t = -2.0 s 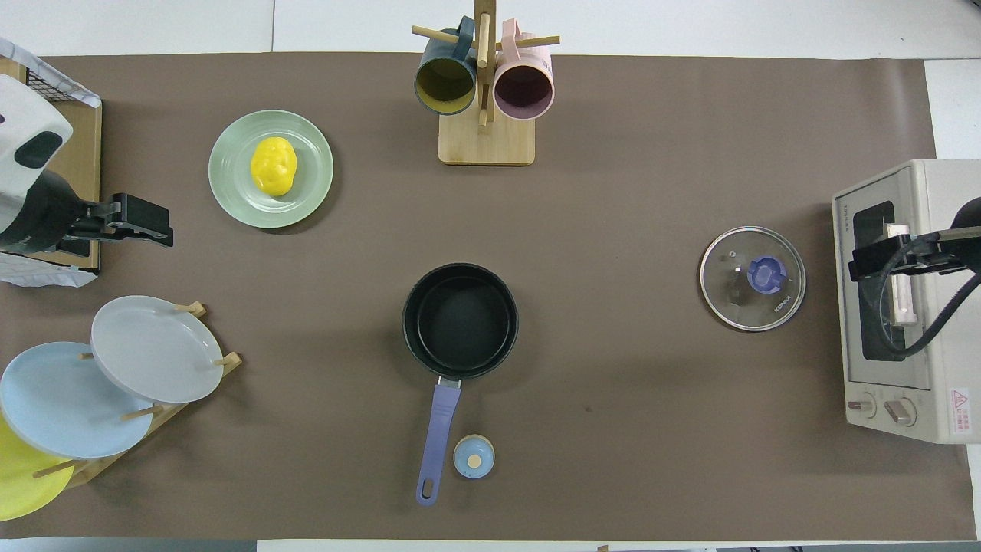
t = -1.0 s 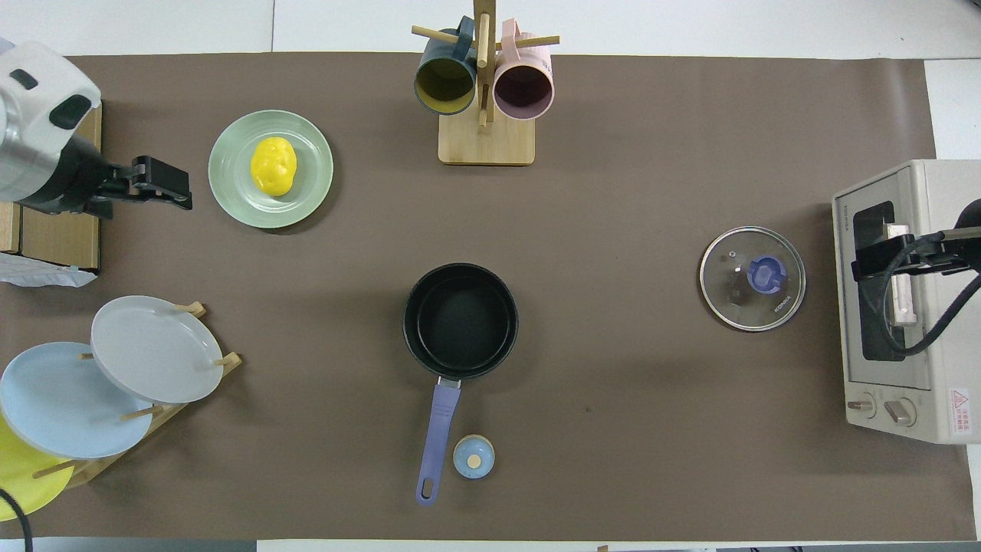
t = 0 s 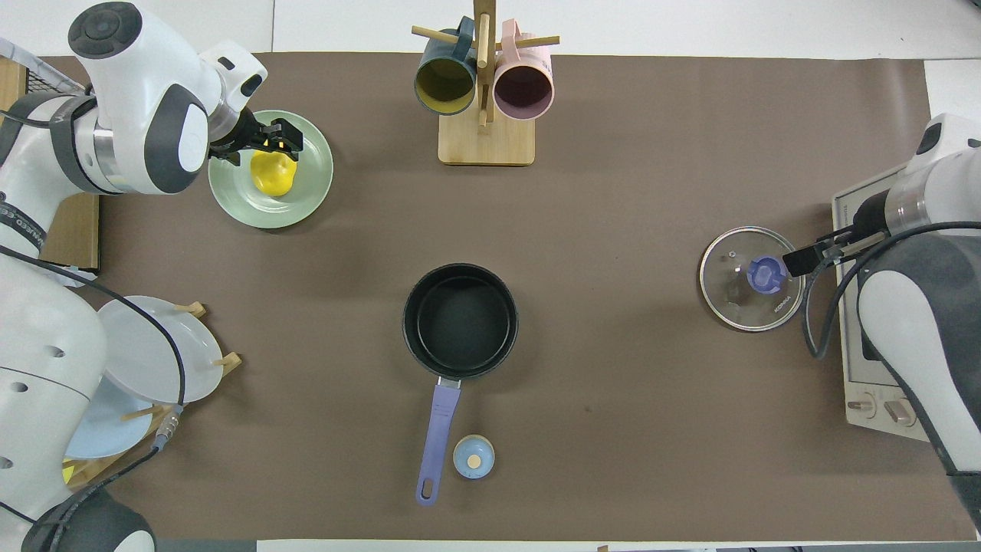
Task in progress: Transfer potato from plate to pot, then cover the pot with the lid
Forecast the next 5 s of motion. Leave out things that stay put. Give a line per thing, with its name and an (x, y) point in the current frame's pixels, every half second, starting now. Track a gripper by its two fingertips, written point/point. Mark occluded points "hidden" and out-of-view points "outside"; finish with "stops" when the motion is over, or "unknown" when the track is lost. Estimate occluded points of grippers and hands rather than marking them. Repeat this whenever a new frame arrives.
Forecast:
yellow potato: (273, 166) (273, 166) (270, 165) (258, 150) (345, 257) (444, 323) (454, 336) hidden hidden hidden (461, 342)
glass lid with blue knob: (753, 279) (753, 279) (753, 279) (753, 279) (753, 279) (753, 279) (754, 279) (772, 259) (780, 245) (775, 241) (755, 243)
robot's left gripper: (291, 153)/(238, 158) (294, 154)/(242, 159) (289, 158)/(251, 161) (275, 135)/(233, 141) (366, 239)/(316, 248) (460, 306)/(417, 313) (472, 325)/(432, 330) (478, 332)/(440, 337) (481, 334)/(443, 338) (483, 327)/(426, 334) (376, 254)/(304, 266)
robot's right gripper: (853, 237)/(789, 262) (823, 229)/(766, 255) (788, 233)/(737, 256) (778, 255)/(729, 277) (787, 263)/(737, 284) (780, 267)/(741, 284) (777, 272)/(743, 286) (803, 244)/(764, 260) (819, 223)/(774, 242) (806, 224)/(761, 242) (792, 226)/(746, 242)

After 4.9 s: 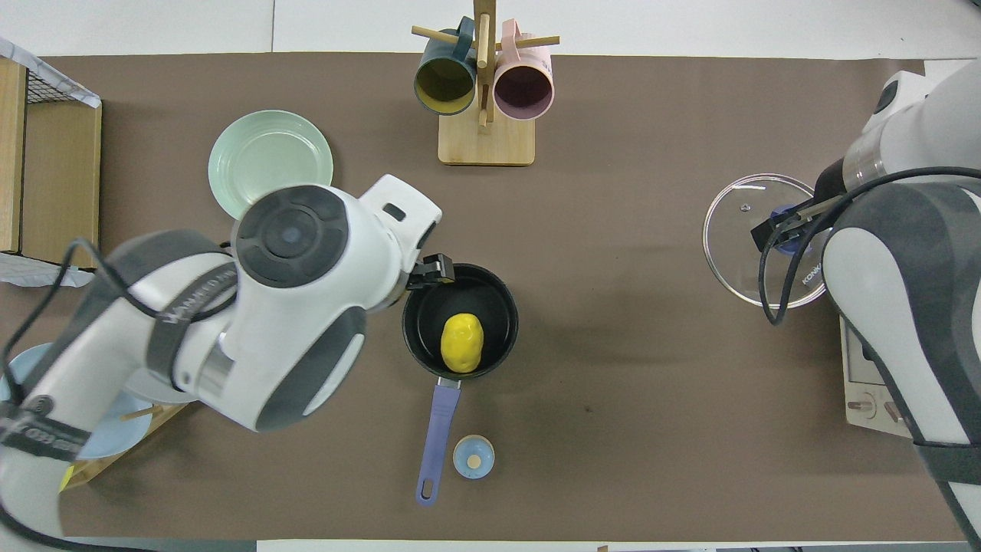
glass lid with blue knob: (771, 241) (640, 262) (532, 284) (478, 303) (460, 317) stops
robot's left gripper: (402, 262)/(332, 274) (207, 221)/(130, 228) (146, 210)/(62, 218) (129, 223)/(43, 231) (140, 237)/(58, 248) stops
robot's right gripper: (801, 225)/(755, 241) (651, 252)/(603, 264) (537, 282)/(492, 291) (498, 303)/(455, 312) (483, 314)/(441, 324) (479, 313)/(438, 323) (480, 312)/(440, 324) (489, 307)/(435, 322) (528, 271)/(462, 282) (720, 228)/(639, 236) (867, 236)/(787, 251)

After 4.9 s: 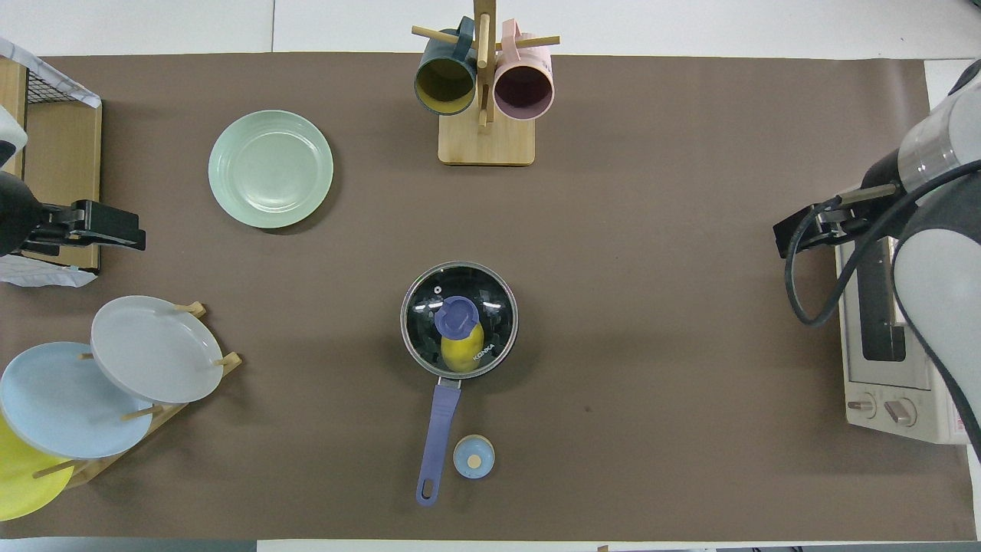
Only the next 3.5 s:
robot's right gripper: (865, 233)/(784, 247) (882, 257)/(804, 274) (903, 254)/(823, 268) (928, 253)/(845, 263) (935, 253)/(852, 262) stops

